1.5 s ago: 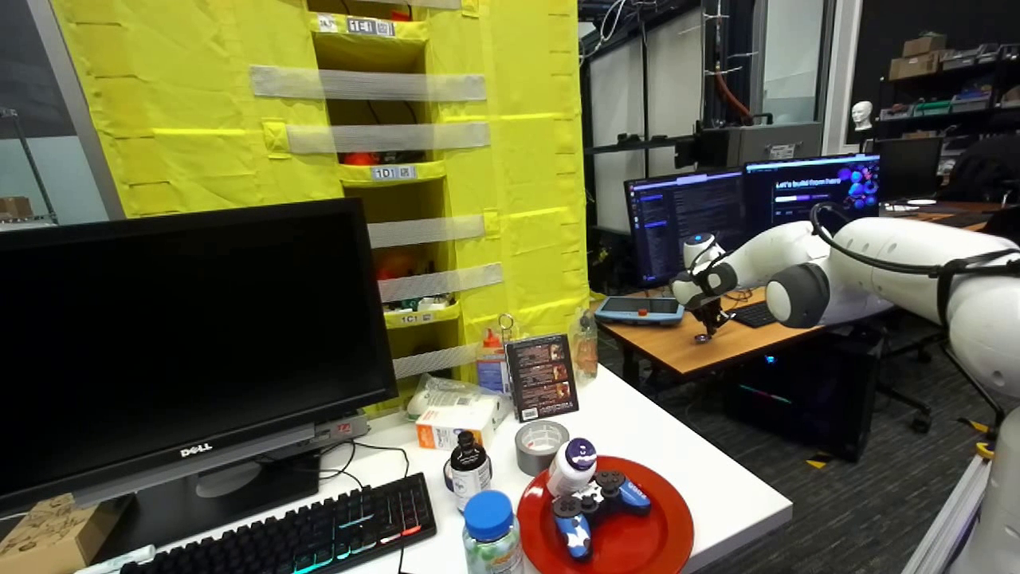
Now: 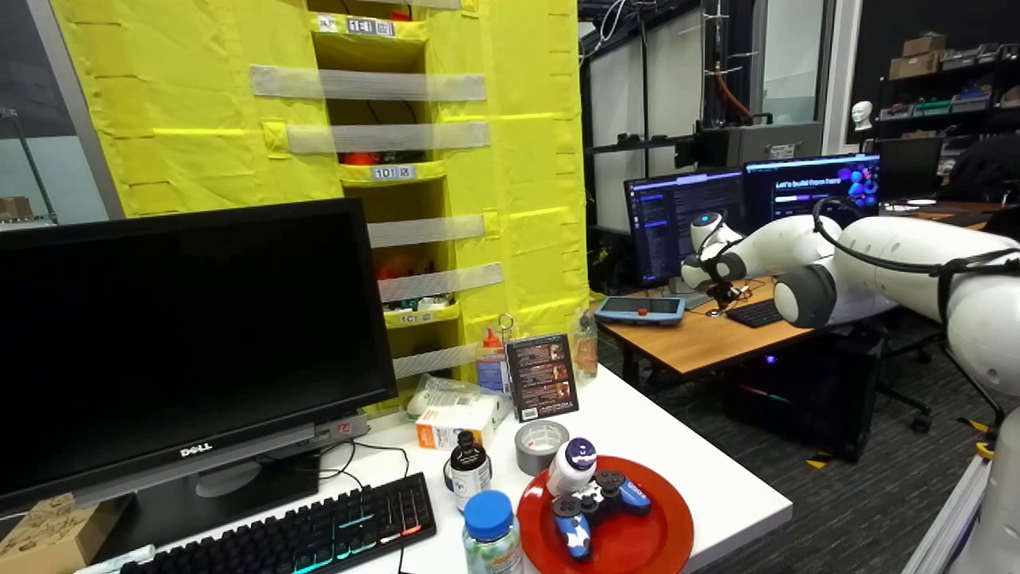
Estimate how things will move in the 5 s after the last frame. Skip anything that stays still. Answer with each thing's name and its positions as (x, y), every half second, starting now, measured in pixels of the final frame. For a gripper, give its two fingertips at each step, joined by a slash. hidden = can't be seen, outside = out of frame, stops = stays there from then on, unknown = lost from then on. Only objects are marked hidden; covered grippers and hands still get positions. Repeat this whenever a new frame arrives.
metal spoon: (728, 308) (718, 320) (708, 333) (700, 340) (694, 344) (687, 348) (674, 356) (659, 365) (646, 379) (639, 395) (643, 397)
gripper: (723, 307)/(725, 308) (719, 315)/(721, 316) (703, 332)/(705, 333) (697, 343)/(699, 344) (693, 346)/(694, 347) (683, 352)/(684, 353) (671, 356)/(672, 357) (658, 363)/(660, 363) (633, 387)/(635, 388) (621, 412)/(623, 413) (620, 411)/(621, 412)

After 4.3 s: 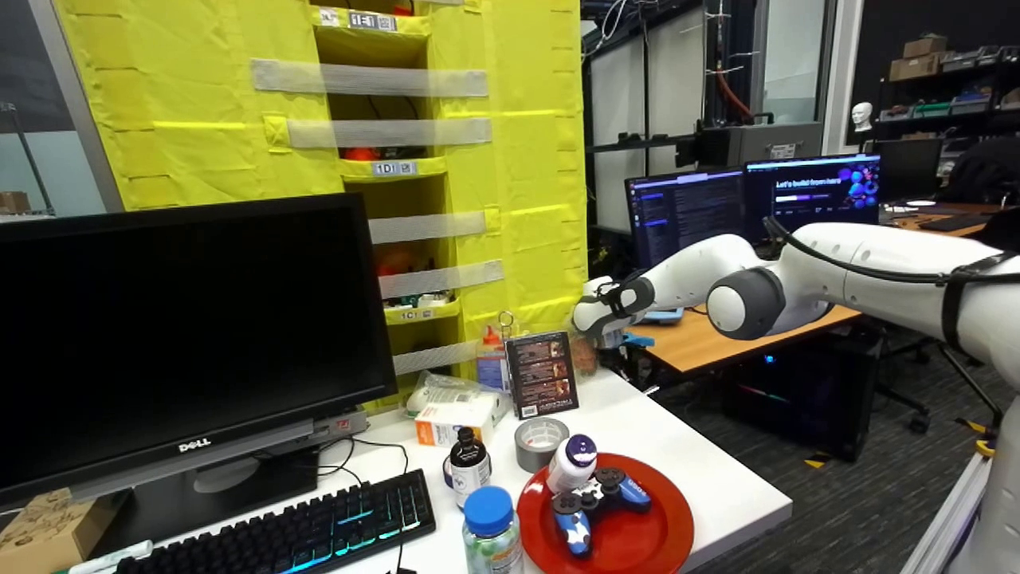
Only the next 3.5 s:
gripper: (623, 411)/(624, 412) (620, 412)/(622, 413) (622, 411)/(623, 412) (629, 429)/(629, 430) (645, 451)/(644, 453) (674, 478)/(673, 480) (721, 522)/(720, 526) (747, 532)/(746, 553)

